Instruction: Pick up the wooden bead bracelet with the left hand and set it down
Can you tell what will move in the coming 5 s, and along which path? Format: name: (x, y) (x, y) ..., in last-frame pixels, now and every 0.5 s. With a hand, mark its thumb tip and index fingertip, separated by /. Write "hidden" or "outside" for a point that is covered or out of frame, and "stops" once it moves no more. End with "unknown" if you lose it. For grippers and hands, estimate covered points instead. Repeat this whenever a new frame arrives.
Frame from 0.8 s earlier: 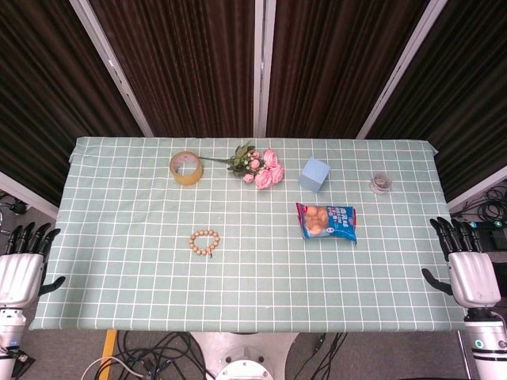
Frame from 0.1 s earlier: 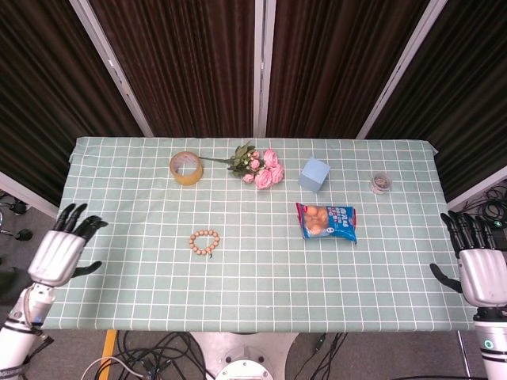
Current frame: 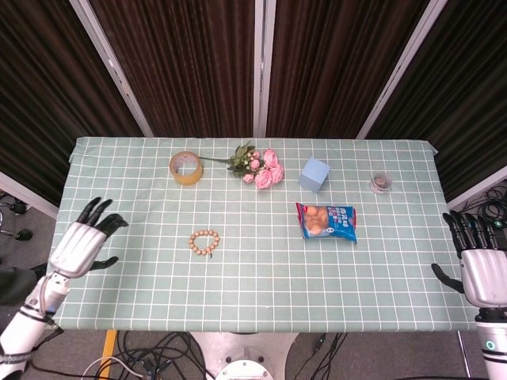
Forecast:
wooden bead bracelet: (204, 242) (204, 242) (204, 242) (204, 242) (205, 245) (202, 255) (201, 249) (201, 240) (193, 230) (186, 222) (187, 225)
left hand: (117, 258)/(128, 225) (181, 257)/(200, 237) (187, 255)/(204, 237) (193, 253)/(206, 240) (197, 253)/(204, 245) (199, 253)/(200, 247) (200, 249)/(198, 253) (200, 251)/(199, 240) (197, 236)/(191, 236) (194, 224)/(185, 234) (194, 225)/(184, 237)
right hand: (433, 264)/(444, 214) (436, 267)/(449, 215) (435, 268)/(448, 216) (434, 268)/(446, 217) (434, 269)/(448, 217) (436, 268)/(452, 216) (437, 268)/(454, 215) (438, 268)/(456, 215) stops

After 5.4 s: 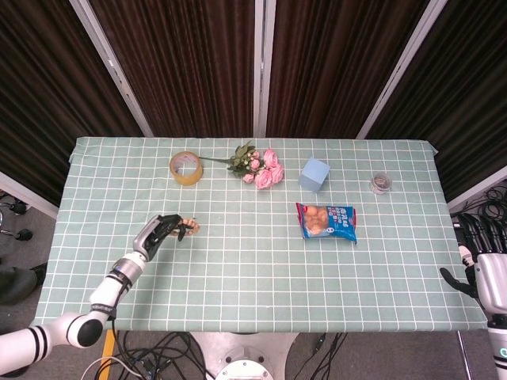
wooden bead bracelet: (185, 226) (185, 227) (186, 227) (187, 226) (185, 227) (186, 226) (190, 226) (191, 223) (193, 221) (197, 227) (201, 237)
left hand: (193, 227)/(180, 239) (191, 228)/(177, 239) (194, 229)/(182, 240) (195, 231)/(184, 240) (193, 231)/(179, 241) (193, 231)/(178, 241) (195, 234)/(186, 241) (197, 232)/(191, 239) (197, 228)/(194, 235) (190, 227)/(188, 222) (178, 230)/(177, 205)

